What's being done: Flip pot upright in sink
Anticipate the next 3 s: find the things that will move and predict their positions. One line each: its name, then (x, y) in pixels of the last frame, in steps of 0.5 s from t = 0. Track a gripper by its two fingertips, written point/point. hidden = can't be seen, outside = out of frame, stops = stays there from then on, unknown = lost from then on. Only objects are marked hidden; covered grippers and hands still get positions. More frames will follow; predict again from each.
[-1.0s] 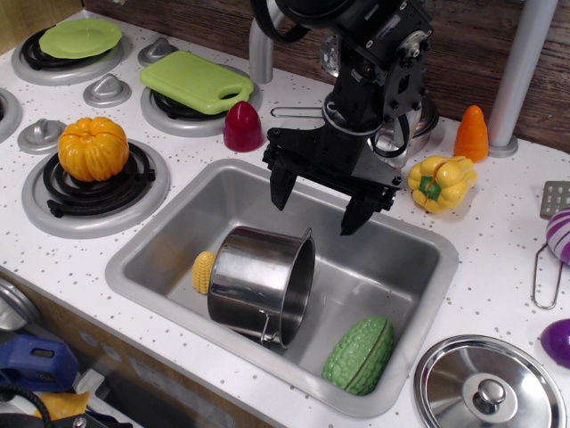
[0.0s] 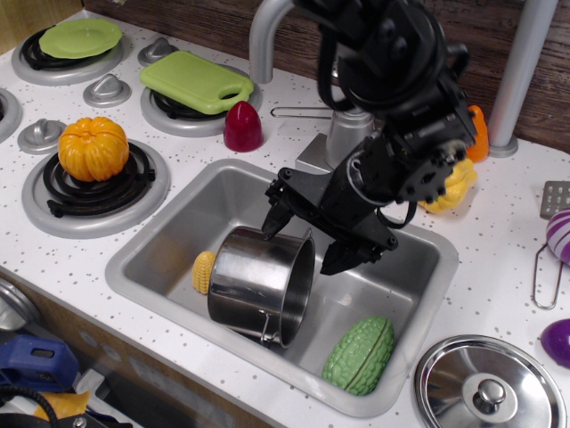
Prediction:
stainless steel pot: (262, 284) (262, 284) (262, 284) (258, 284) (250, 280) (284, 282) (305, 280)
black robot gripper: (266, 239)/(323, 273) (259, 239)/(311, 279) (247, 233)/(295, 276) (242, 239)/(280, 271) (227, 235)/(251, 254) (243, 247)/(262, 256) (250, 255)/(267, 259)

